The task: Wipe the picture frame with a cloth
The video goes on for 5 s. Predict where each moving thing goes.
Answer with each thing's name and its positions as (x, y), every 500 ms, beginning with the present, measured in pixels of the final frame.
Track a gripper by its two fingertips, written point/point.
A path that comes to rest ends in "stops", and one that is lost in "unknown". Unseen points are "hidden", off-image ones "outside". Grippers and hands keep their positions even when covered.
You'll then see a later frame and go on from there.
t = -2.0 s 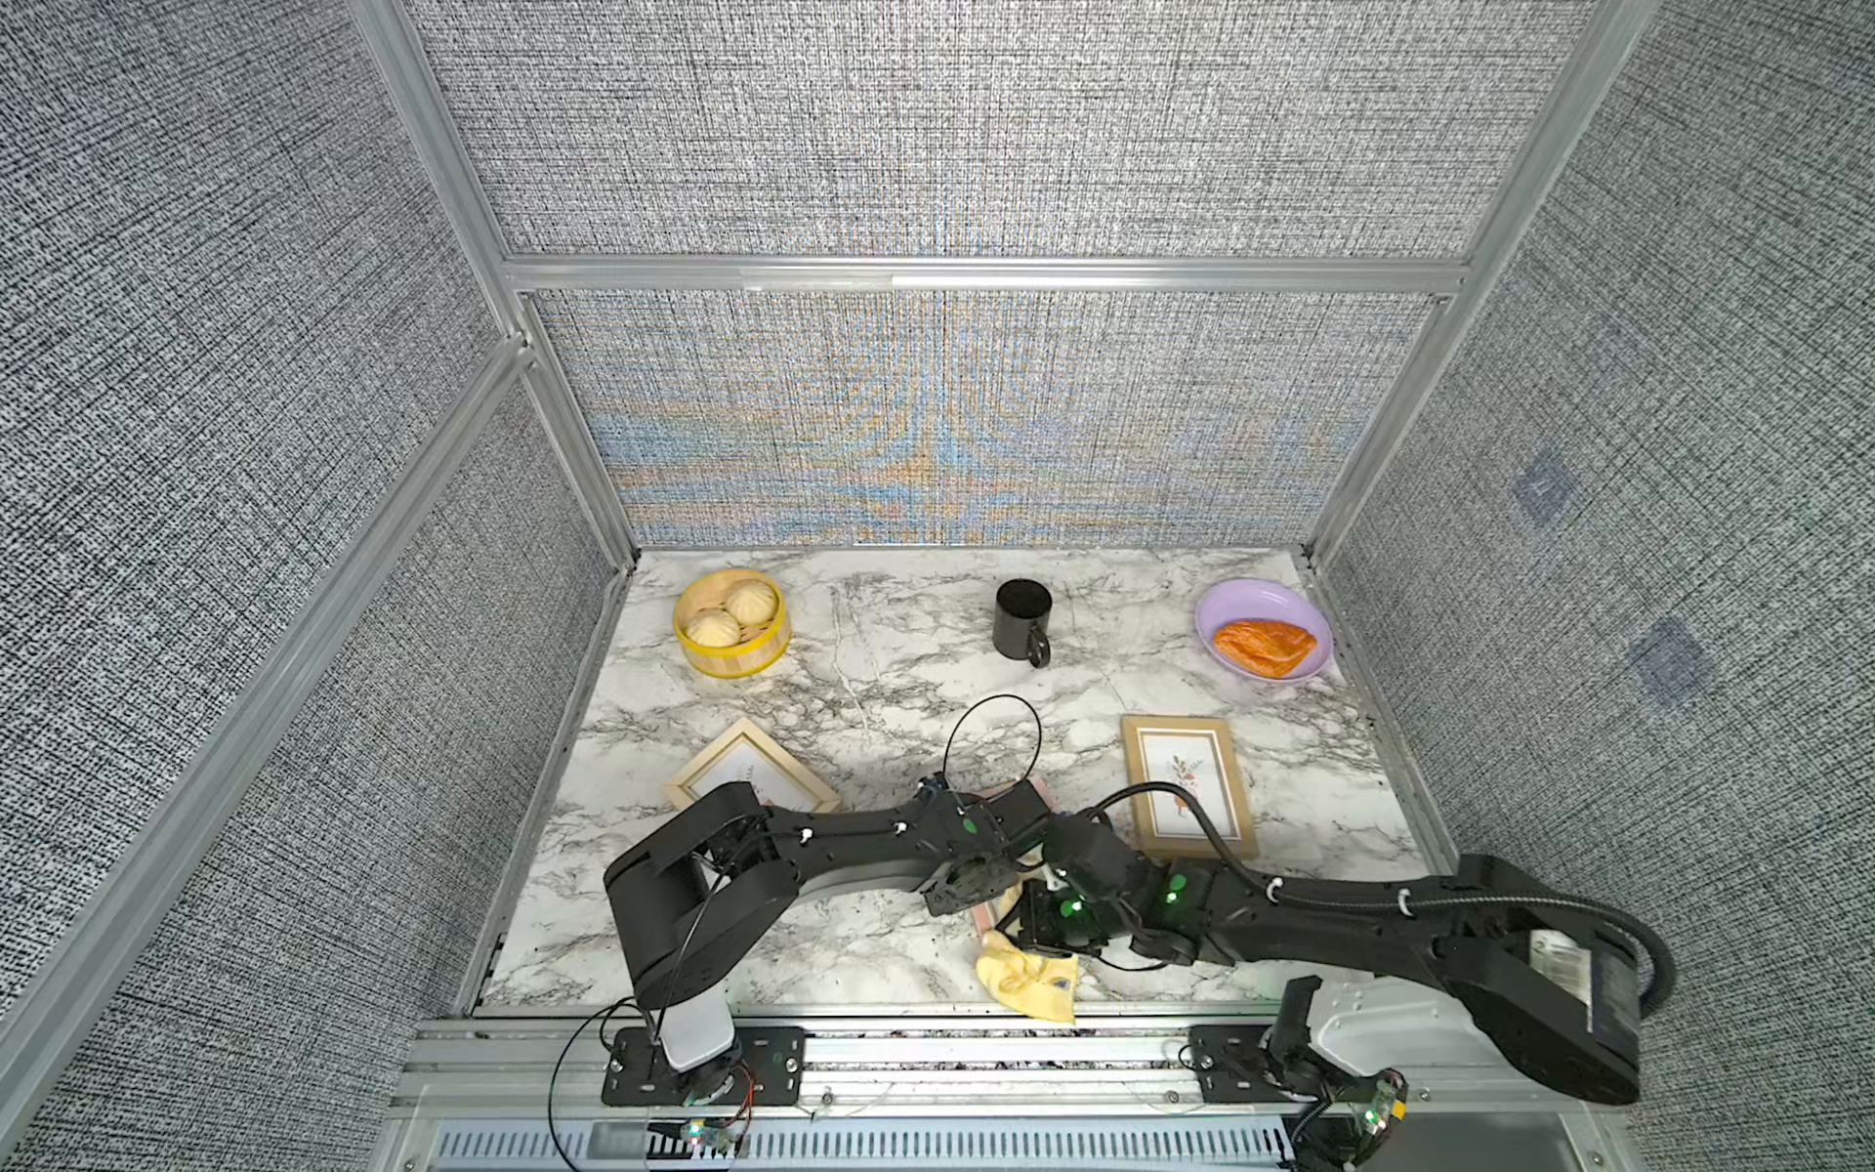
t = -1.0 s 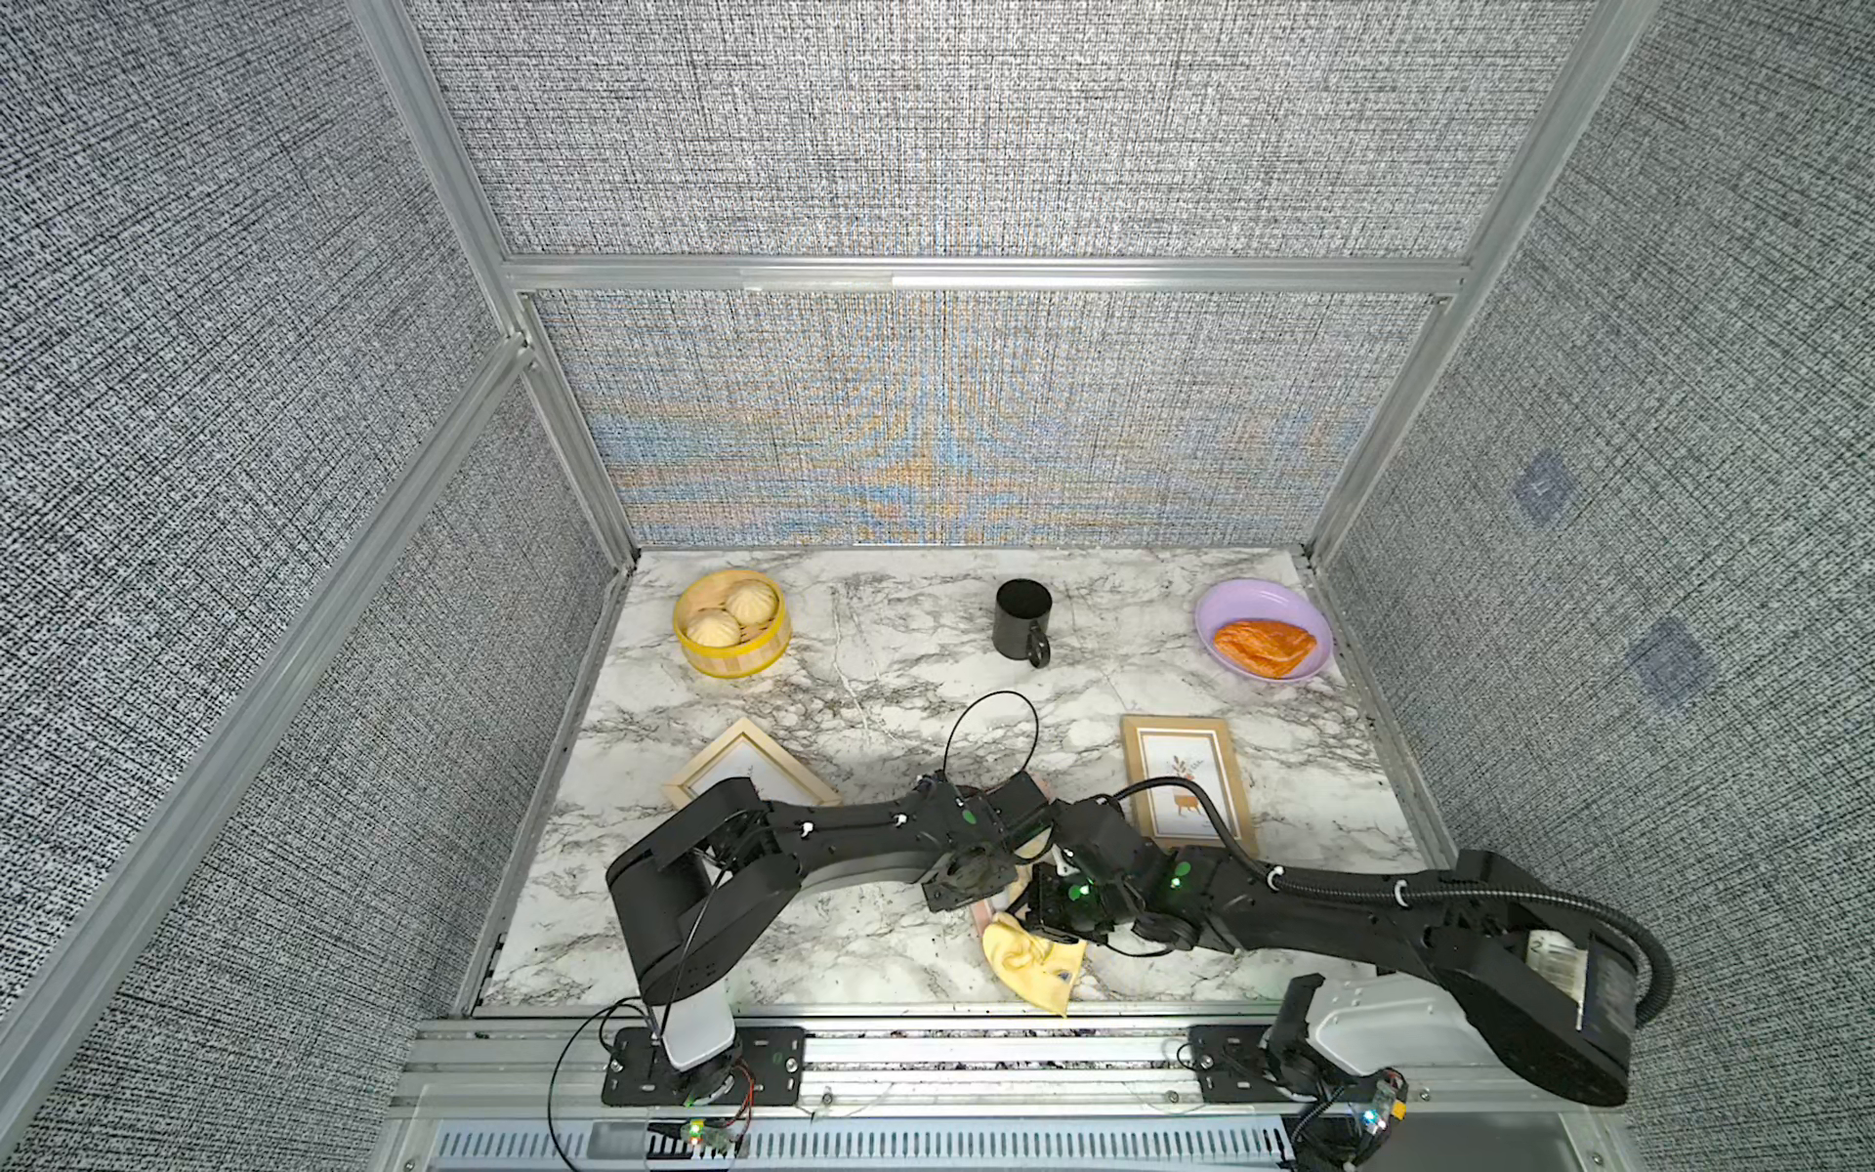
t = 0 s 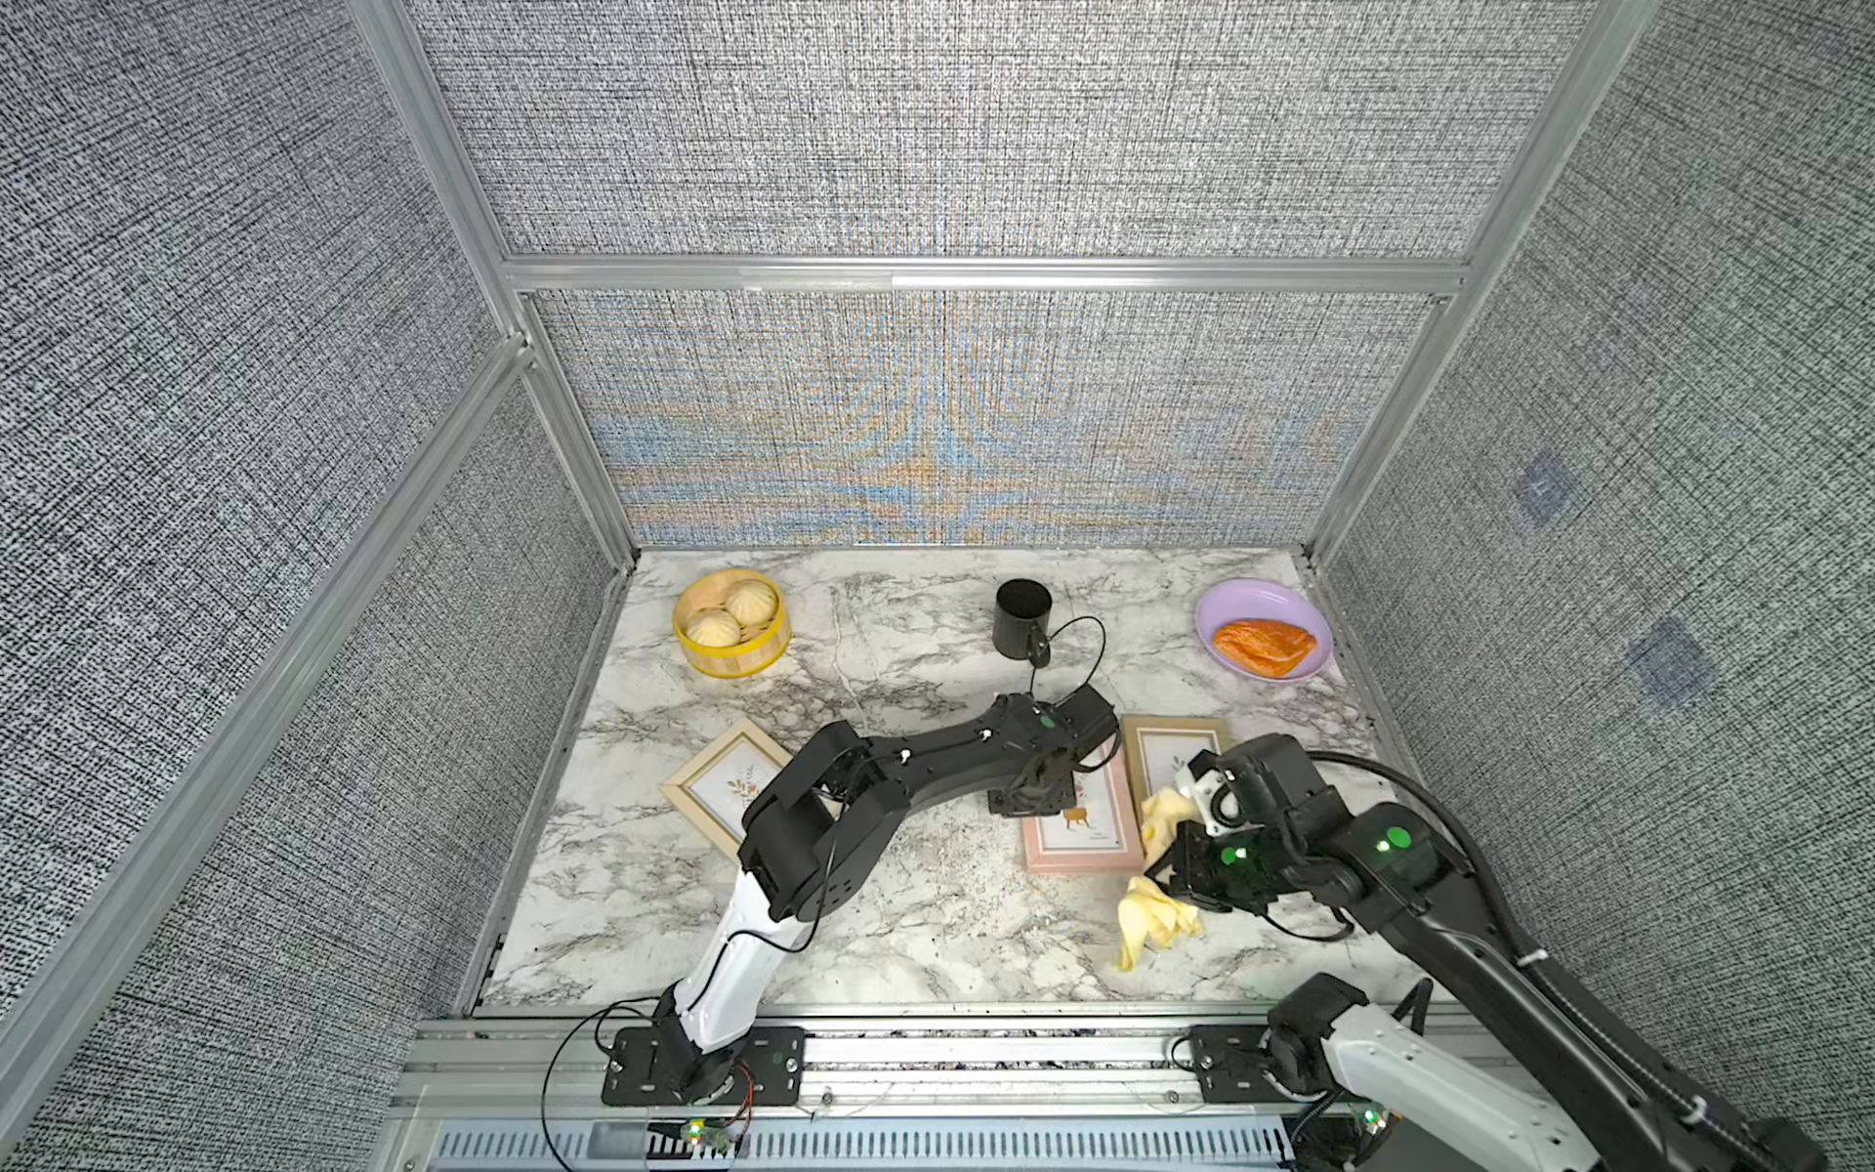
yellow cloth: (1160, 885) (1166, 911) (1133, 897) (1112, 894) (1104, 892) (1100, 889) (1080, 875) (1048, 855) (1011, 829) (952, 783) (936, 787)
light wooden picture frame: (753, 797) (753, 797) (753, 797) (753, 797) (753, 797) (756, 802) (788, 820) (837, 843) (882, 859) (914, 846) (921, 844)
robot's left gripper: (1024, 799)/(1040, 798) (998, 777)/(1061, 779) (778, 807)/(841, 782) (689, 835)/(732, 802) (698, 840)/(731, 812) (715, 849)/(727, 838) (737, 861)/(751, 852) (786, 894)/(801, 888) (835, 876)/(851, 872) (864, 865)/(880, 864) (871, 863)/(887, 862)
robot's right gripper: (1146, 877)/(1148, 878) (1153, 900)/(1155, 901) (1123, 888)/(1125, 888) (1095, 883)/(1097, 883) (1089, 877)/(1091, 878) (1086, 873)/(1088, 874) (1080, 876)/(1083, 876) (1058, 867)/(1060, 868) (994, 807)/(996, 808) (932, 750)/(934, 750) (885, 787)/(887, 787)

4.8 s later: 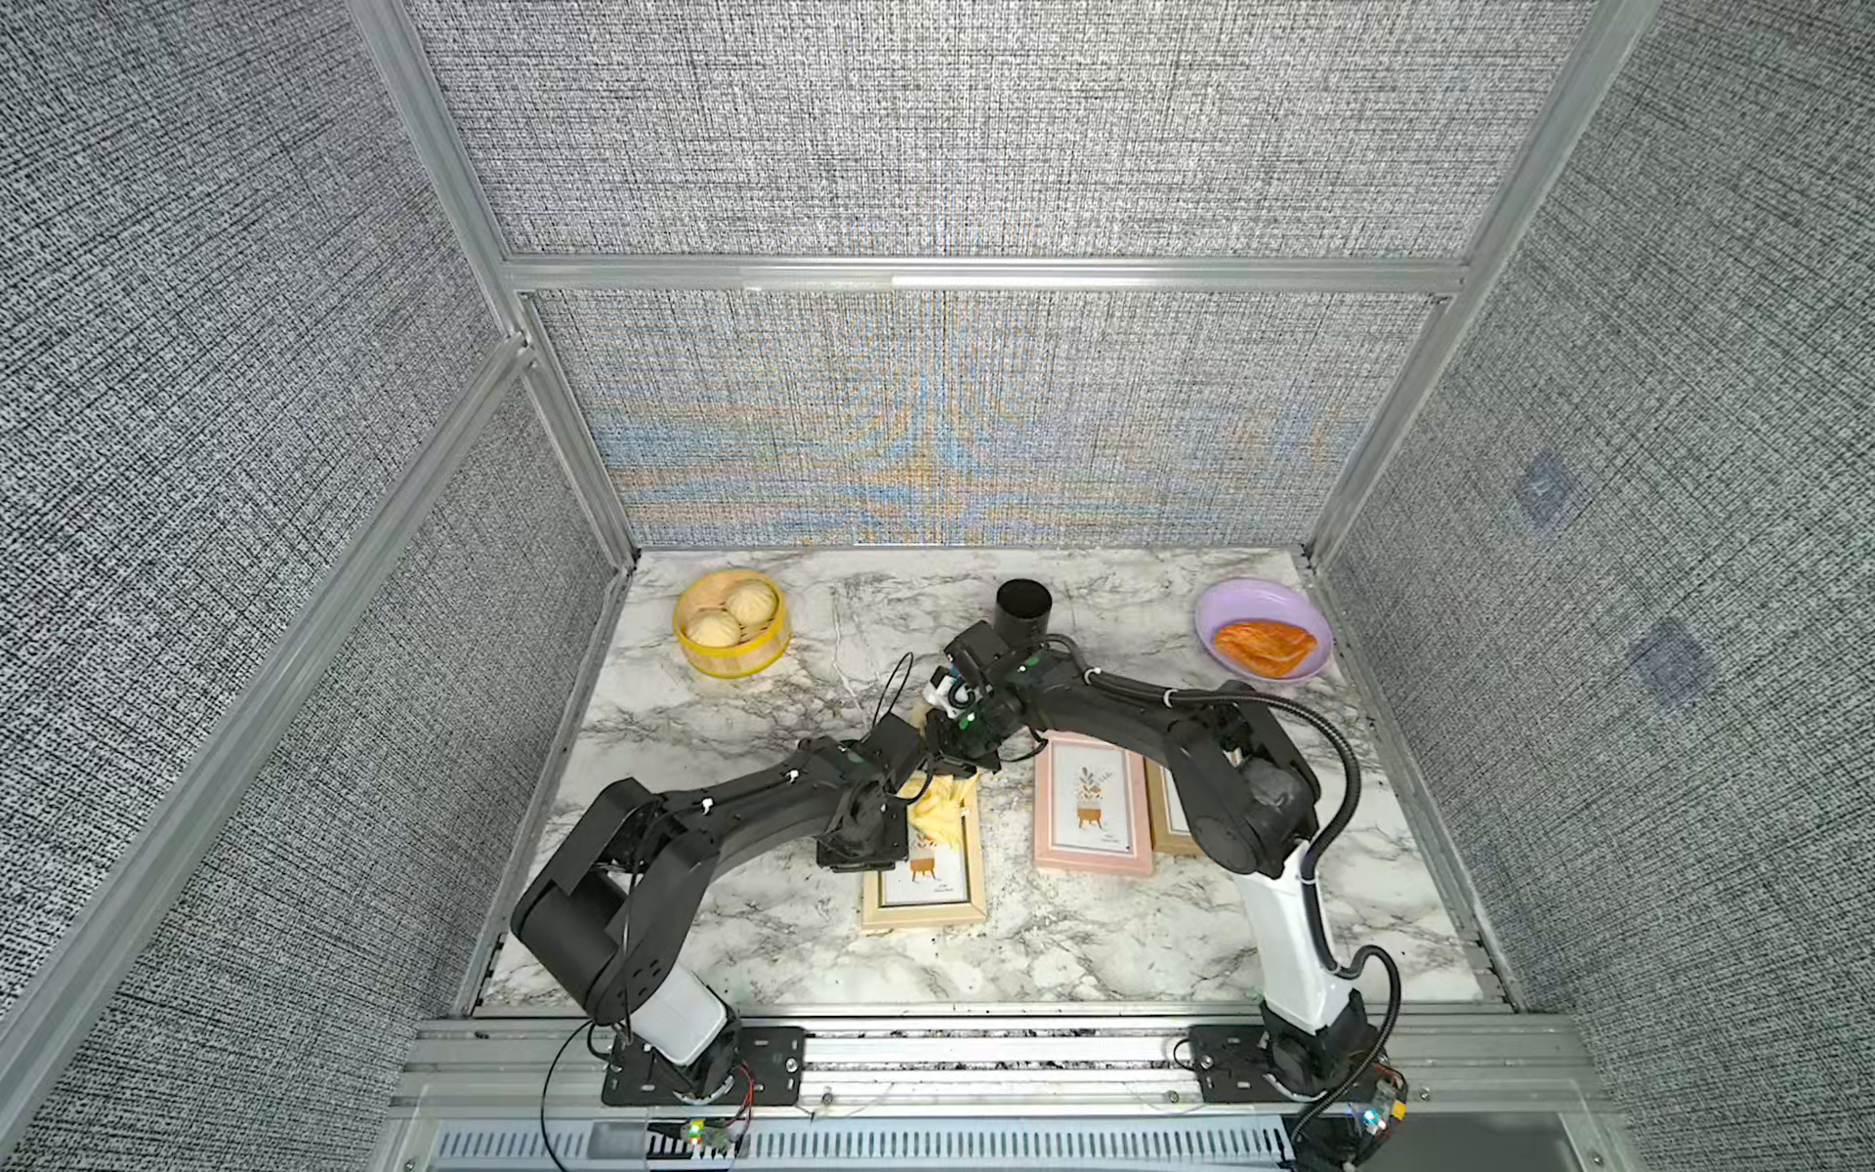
yellow cloth: (941, 788) (929, 785) (958, 791) (927, 789) (946, 779) (902, 756) (928, 774) (951, 812) (973, 856) (981, 891) (981, 874)
robot's right gripper: (910, 771)/(912, 771) (875, 793)/(877, 793) (929, 781)/(931, 781) (869, 784)/(871, 784) (911, 758)/(913, 758) (873, 761)/(875, 761) (921, 765)/(923, 765) (903, 774)/(905, 774) (955, 821)/(957, 820) (957, 879)/(959, 879) (949, 788)/(951, 788)

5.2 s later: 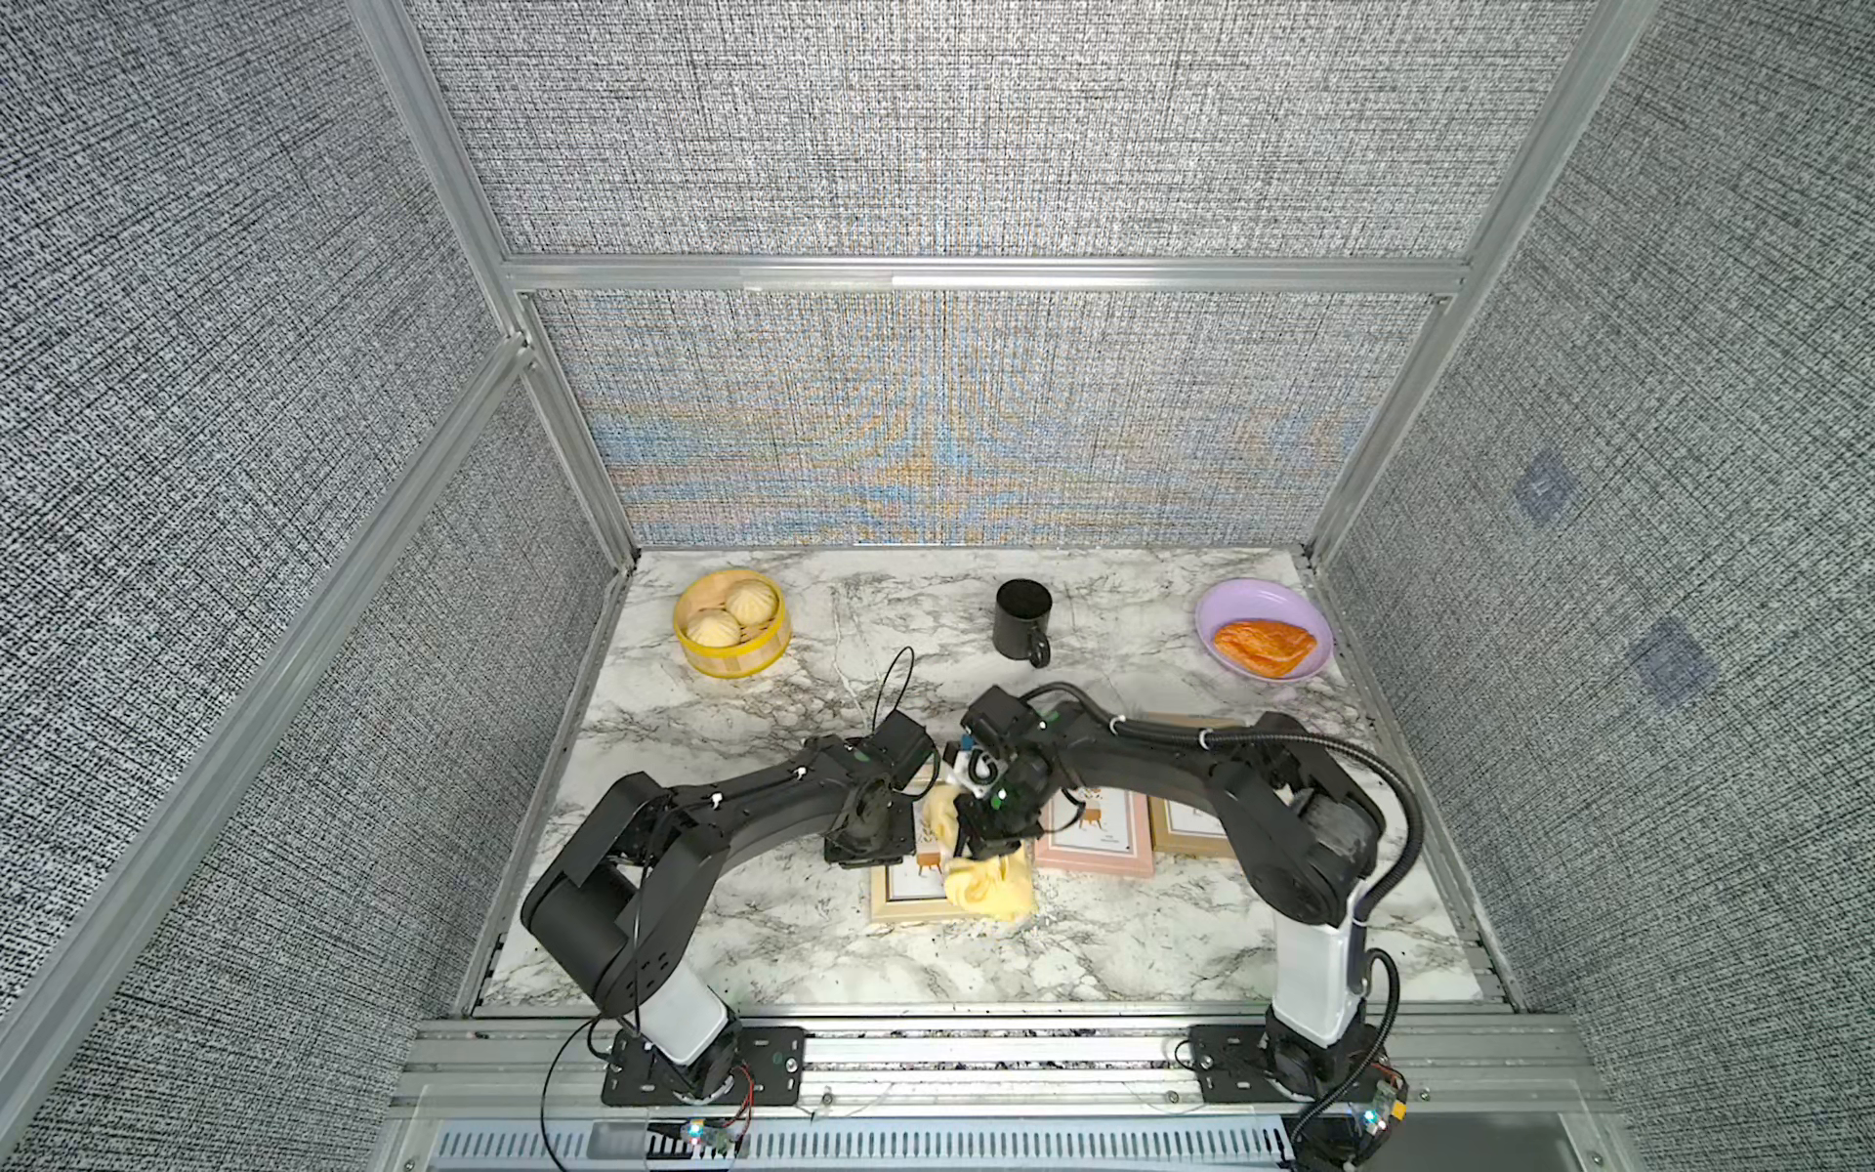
yellow cloth: (981, 867) (979, 818) (980, 823) (981, 832) (982, 833) (984, 849) (986, 817) (997, 890) (1001, 910) stops
robot's right gripper: (958, 864)/(960, 863) (951, 809)/(952, 809) (964, 849)/(966, 849) (952, 813)/(953, 813) (959, 839)/(961, 839) (954, 814)/(956, 813) (963, 809)/(965, 808) (974, 896)/(976, 895) (967, 902)/(969, 901) (960, 913)/(962, 912) (952, 905)/(955, 905)

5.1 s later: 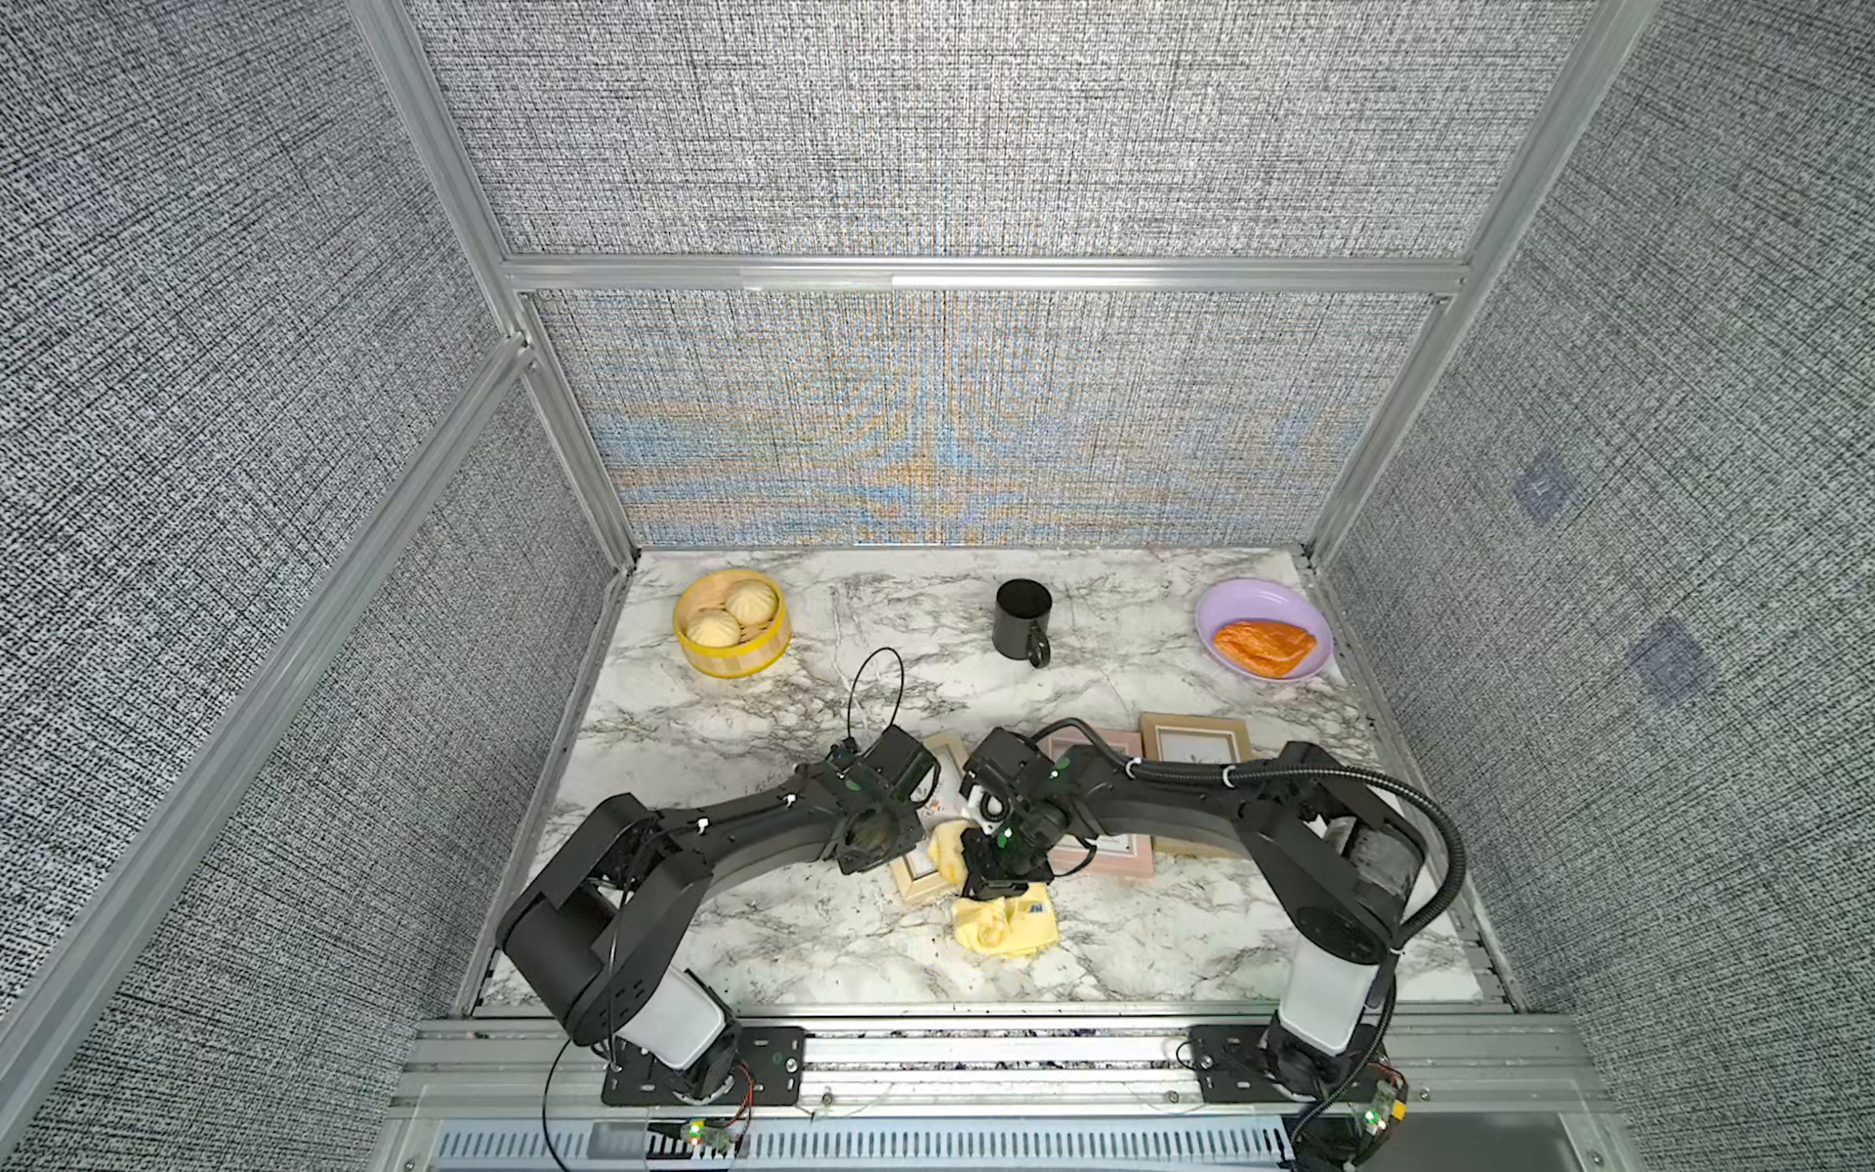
yellow cloth: (996, 905) (985, 891) (983, 871) (953, 874) (955, 876) (953, 890) (959, 898) (940, 918) (950, 915) (949, 909) (931, 909)
robot's left gripper: (884, 853)/(898, 847) (884, 845)/(899, 838) (889, 832)/(903, 825) (887, 833)/(901, 826) (858, 867)/(873, 860) stops
robot's right gripper: (962, 895)/(964, 895) (929, 893)/(930, 893) (944, 852)/(947, 853) (938, 827)/(940, 827) (923, 854)/(925, 854) (943, 860)/(945, 860) (901, 894)/(904, 894) (915, 895)/(917, 895) (922, 900)/(923, 900) (880, 917)/(883, 917) (930, 871)/(932, 871)

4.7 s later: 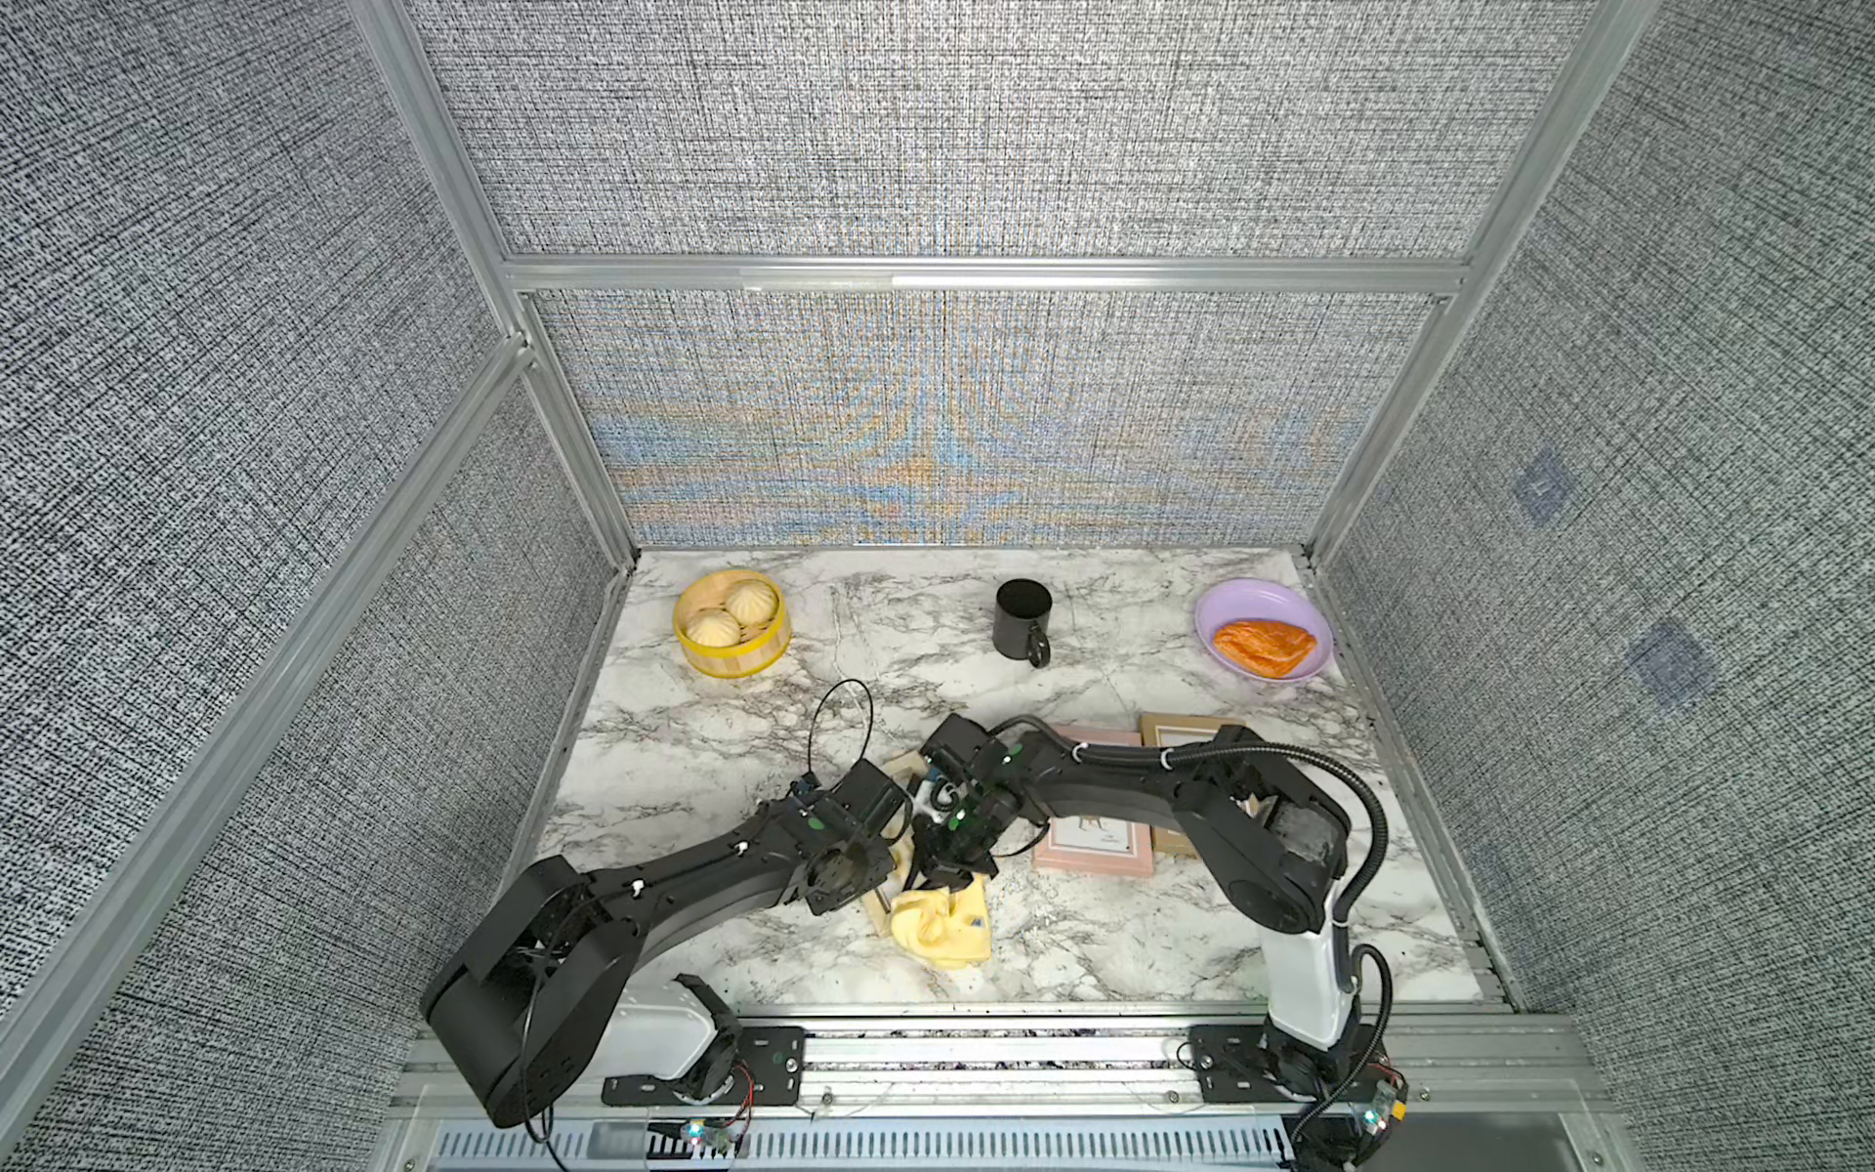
yellow cloth: (937, 911) (926, 908) (967, 876) (952, 900) (961, 894) (929, 823) (931, 836) (928, 832) (932, 828) (943, 829) (957, 831)
robot's right gripper: (903, 896)/(906, 896) (888, 900)/(890, 900) (940, 860)/(942, 861) (915, 886)/(917, 886) (927, 879)/(929, 879) (887, 806)/(889, 806) (872, 844)/(874, 844) (897, 804)/(899, 804) (915, 800)/(916, 800) (893, 834)/(895, 834) (935, 816)/(937, 816)

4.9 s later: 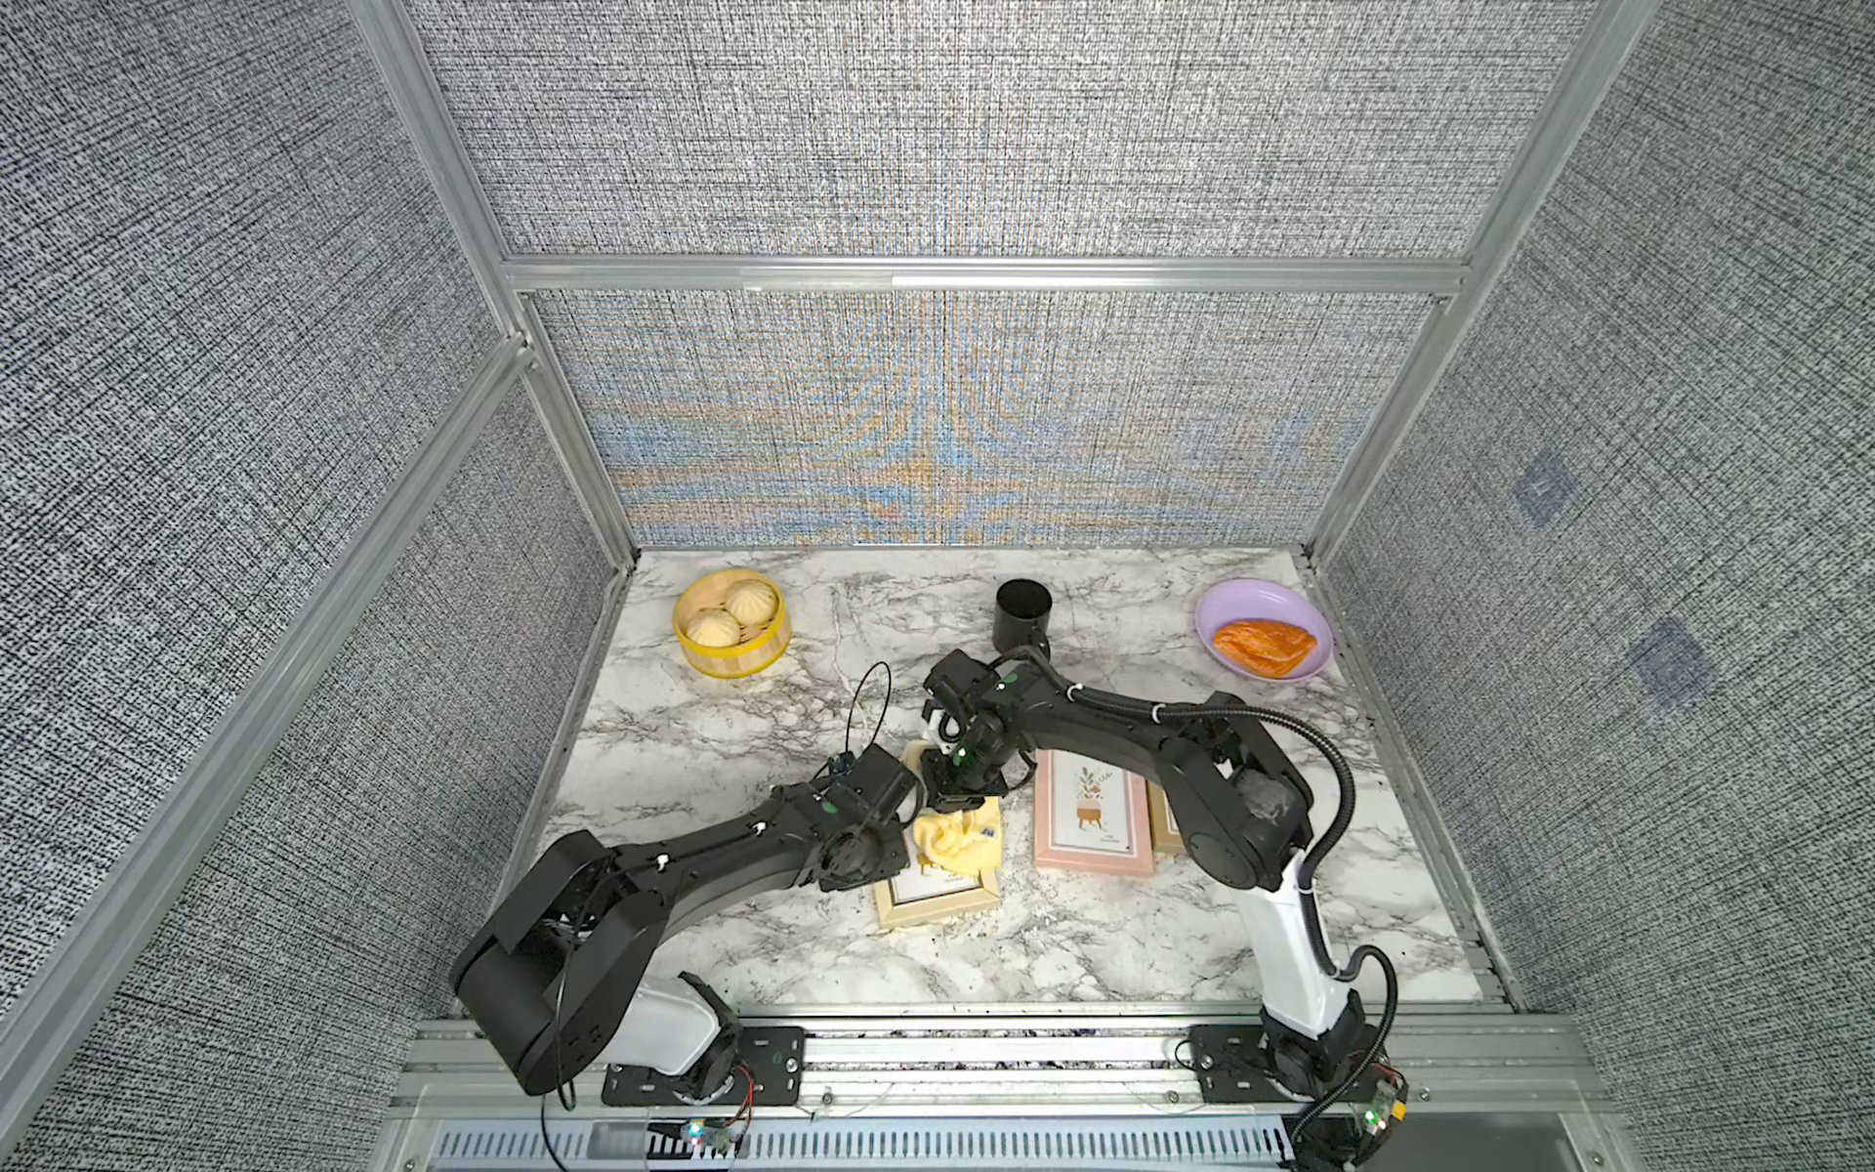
yellow cloth: (955, 829) (963, 839) (963, 857) (965, 879) (960, 887) (953, 895) (961, 894) (984, 871) (977, 851) stops
robot's right gripper: (933, 814)/(935, 813) (906, 852)/(908, 852) (946, 843)/(948, 843) (925, 877)/(927, 877) (926, 898)/(929, 897) (957, 881)/(959, 881) (926, 901)/(927, 901) (960, 884)/(962, 884) (940, 805)/(942, 805) (959, 878)/(961, 878) (936, 793)/(938, 792)

